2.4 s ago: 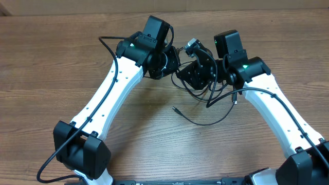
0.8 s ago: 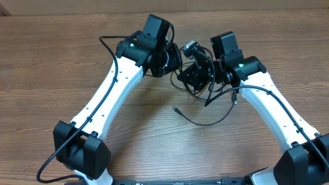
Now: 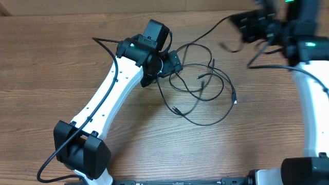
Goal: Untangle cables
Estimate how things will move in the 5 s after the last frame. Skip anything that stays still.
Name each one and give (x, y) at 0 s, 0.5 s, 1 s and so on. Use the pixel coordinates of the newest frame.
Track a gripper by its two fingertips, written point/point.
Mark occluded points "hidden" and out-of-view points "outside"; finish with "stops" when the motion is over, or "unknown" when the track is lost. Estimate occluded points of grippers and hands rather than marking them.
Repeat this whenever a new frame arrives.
black cable with white tag: (196, 65) (207, 73) (200, 71) (199, 68) (198, 67) (199, 67) (206, 64) (241, 52) (262, 45) hidden hidden
robot's left gripper: (154, 79)/(178, 68) (139, 81)/(162, 69) (119, 86)/(142, 71) stops
robot's right gripper: (234, 18)/(234, 18) (229, 41)/(229, 41) (195, 68)/(195, 68) (188, 83)/(188, 83) (186, 83)/(192, 80) (185, 80)/(198, 75) (191, 77)/(191, 77) (204, 35)/(204, 35) outside outside outside

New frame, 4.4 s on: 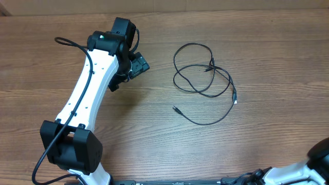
robot's right gripper: outside outside outside (259, 47)/(277, 65) (221, 65)/(242, 77) (221, 61)/(241, 72) (223, 47)/(245, 51) (217, 48)/(239, 50) (186, 81)/(205, 77) (170, 83)/(183, 75) (171, 90)/(180, 83)

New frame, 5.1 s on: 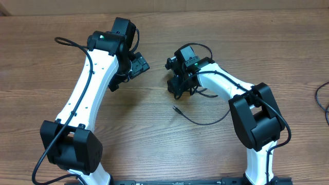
long black USB cable: (205, 91) (205, 91) (208, 84) (212, 72) (217, 60) (218, 58) (217, 58) (216, 58) (214, 57) (211, 56) (214, 52)
short looped black cable: (203, 70) (203, 70) (202, 67) (200, 62) (198, 58) stops
robot's left gripper: (120, 86)/(142, 71) (120, 86)/(142, 71) (120, 86)/(142, 71) (120, 86)/(142, 71) (120, 86)/(142, 71) (121, 84)/(143, 69) (125, 71)/(146, 56) (165, 44)/(168, 43) (203, 55)/(205, 55) (206, 60)/(207, 60) (208, 26)/(208, 26)
robot's right gripper: (170, 90)/(180, 83) (173, 88)/(173, 88) (180, 31)/(180, 31) outside outside outside outside outside outside outside outside

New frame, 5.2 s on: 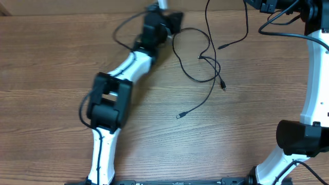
long black USB cable: (215, 52) (229, 37) (254, 32) (287, 49) (303, 60) (305, 59) (304, 57) (304, 57) (305, 57) (305, 57) (303, 54)
robot's left gripper: (182, 13)/(182, 13) (180, 31)/(182, 30) (179, 42)/(182, 40) (178, 47)/(181, 45) (178, 49)/(181, 47) (180, 54)/(184, 51) (177, 58)/(185, 53) (174, 61)/(190, 49) stops
robot's right gripper: outside outside outside outside outside (306, 28)/(307, 29) (279, 25)/(296, 36) (322, 29)/outside outside outside (316, 40)/(328, 53)

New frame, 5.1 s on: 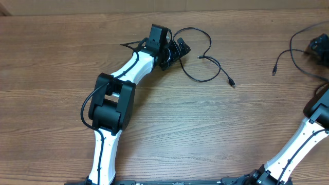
robot's left gripper: (174, 61)/(190, 49) (174, 61)/(190, 49) (174, 61)/(190, 49) (174, 61)/(190, 49) (174, 61)/(190, 49) (174, 61)/(190, 49) (173, 60)/(189, 49) (164, 56)/(179, 46) (115, 40)/(139, 30) (65, 35)/(94, 18) (60, 40)/(89, 22)
robot's right gripper: (316, 43)/outside outside (306, 64)/(308, 66) (309, 81)/(310, 81) (314, 63)/(315, 65) (300, 42)/(307, 55) (232, 36)/(248, 49) (208, 38)/(228, 44) (207, 42)/(229, 45) (201, 58)/(220, 56) (207, 58)/(218, 52)

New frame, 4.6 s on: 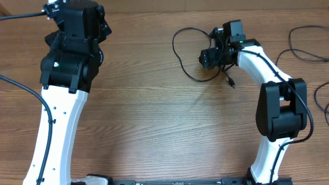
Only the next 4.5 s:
short looped black cable: (201, 57) (201, 57) (201, 57) (212, 51) (222, 45) (231, 40) stops
robot's left gripper: (61, 36)/(91, 18) (60, 41)/(89, 24) (60, 44)/(90, 27) stops
robot's right gripper: (202, 61)/(219, 57) (205, 61)/(215, 56) (205, 60)/(211, 57) (231, 34)/(231, 34) (251, 33)/(252, 33) (234, 30)/(254, 33) (252, 10)/(277, 16) (268, 30)/(298, 37) (273, 74)/(306, 85) (272, 75)/(305, 86)

